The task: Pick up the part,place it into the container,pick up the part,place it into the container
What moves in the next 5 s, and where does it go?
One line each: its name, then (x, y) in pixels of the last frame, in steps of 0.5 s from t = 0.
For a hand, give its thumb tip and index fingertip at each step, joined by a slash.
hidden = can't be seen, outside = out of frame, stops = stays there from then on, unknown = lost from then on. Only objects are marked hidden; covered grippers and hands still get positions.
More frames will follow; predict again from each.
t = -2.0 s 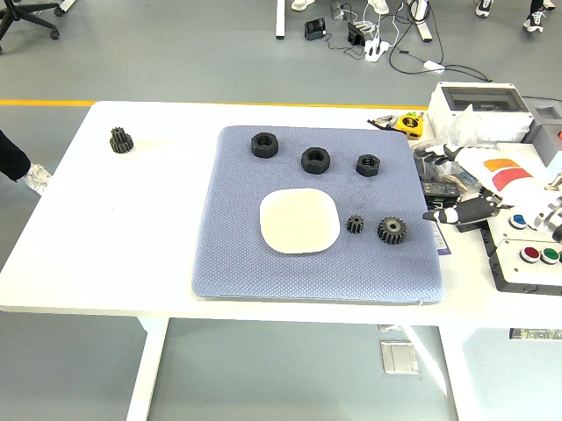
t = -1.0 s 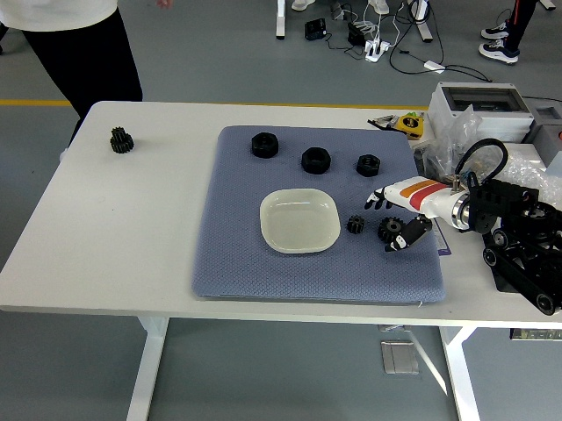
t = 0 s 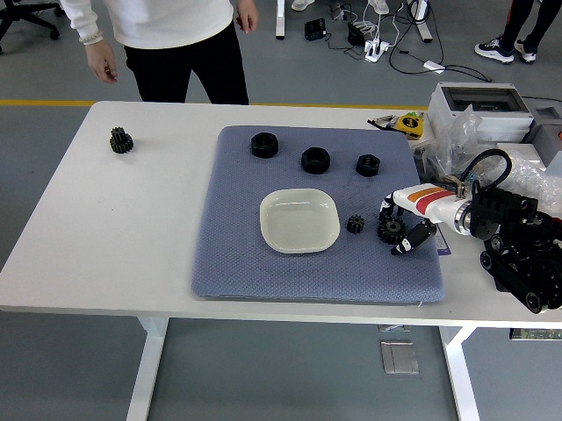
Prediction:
large black gear: (392, 231) (396, 229) (395, 232) (387, 218) (351, 202) (317, 202) (302, 218) (309, 231) stops
white five-fingered robot hand: (393, 252)/(381, 218) (393, 244)/(389, 217) (392, 246)/(388, 219) (385, 234)/(378, 205) (353, 218)/(341, 190) (320, 219)/(306, 190) (302, 231)/(285, 197) (305, 237)/(277, 189) (332, 223)/(310, 172) (359, 237)/(347, 202) (363, 233)/(358, 205)
human hand on the left: (115, 75)/(114, 82) (147, 53)/(143, 61) outside (133, 32)/(136, 40) (126, 25)/(130, 33) (130, 21)/(133, 31) outside outside outside outside outside
human hand on the right: (243, 26)/(247, 33) (273, 36)/(275, 41) (262, 13)/(261, 20) (249, 23)/(245, 30) (242, 20)/(238, 27) (240, 18)/(236, 26) outside outside outside outside outside

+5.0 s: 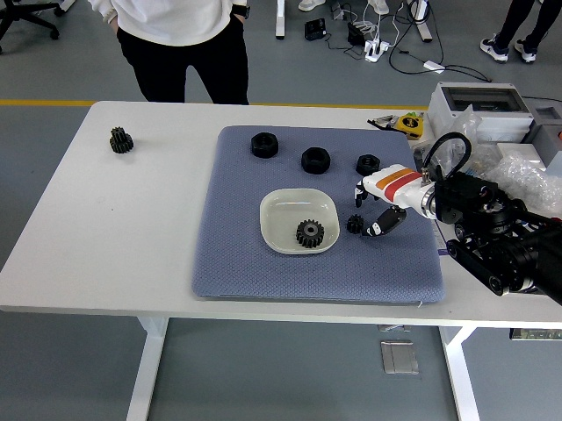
small black gear: (355, 224) (355, 224) (355, 224) (354, 227) (356, 225) (361, 214) (330, 195) (305, 216) (305, 225) (308, 225) (312, 225)
white five-fingered robot hand: (363, 233)/(358, 205) (356, 231)/(350, 205) (355, 237)/(350, 213) (355, 239)/(350, 217) (356, 236)/(352, 215) (360, 225)/(358, 205) (329, 206)/(326, 186) (307, 229)/(300, 207) (307, 237)/(300, 215) (310, 238)/(303, 216) (314, 239)/(308, 216)
human hand on the left: outside outside outside outside (86, 57)/(87, 65) (91, 29)/(92, 37) (94, 8)/(92, 15) outside outside outside outside

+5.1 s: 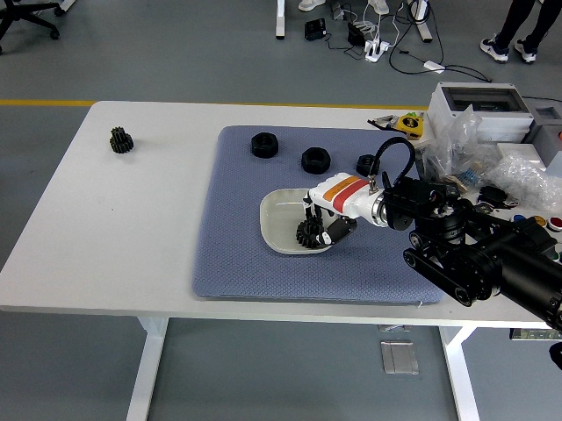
white five-fingered robot hand: (315, 239)/(309, 216) (318, 236)/(308, 216) (314, 238)/(304, 218) (301, 230)/(276, 184) (338, 187)/(334, 135) (422, 145)/(435, 119) (516, 126)/(512, 131) (542, 125)/(527, 139) (514, 129)/(510, 136) (458, 145)/(470, 126) (425, 164)/(437, 134)

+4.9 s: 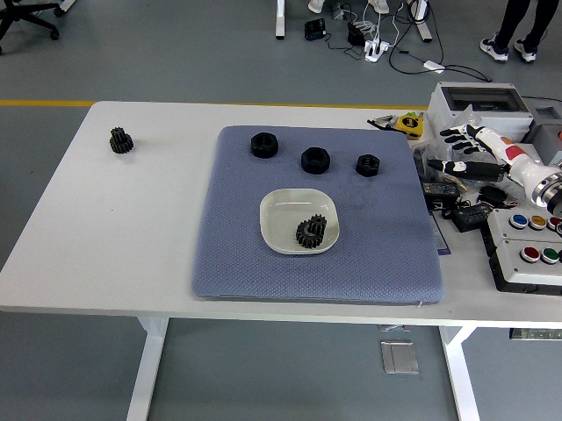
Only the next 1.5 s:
white five-fingered robot hand: (429, 162)/(441, 133) (409, 169)/(421, 136) (421, 155)/(437, 125) (486, 127)/(482, 110)

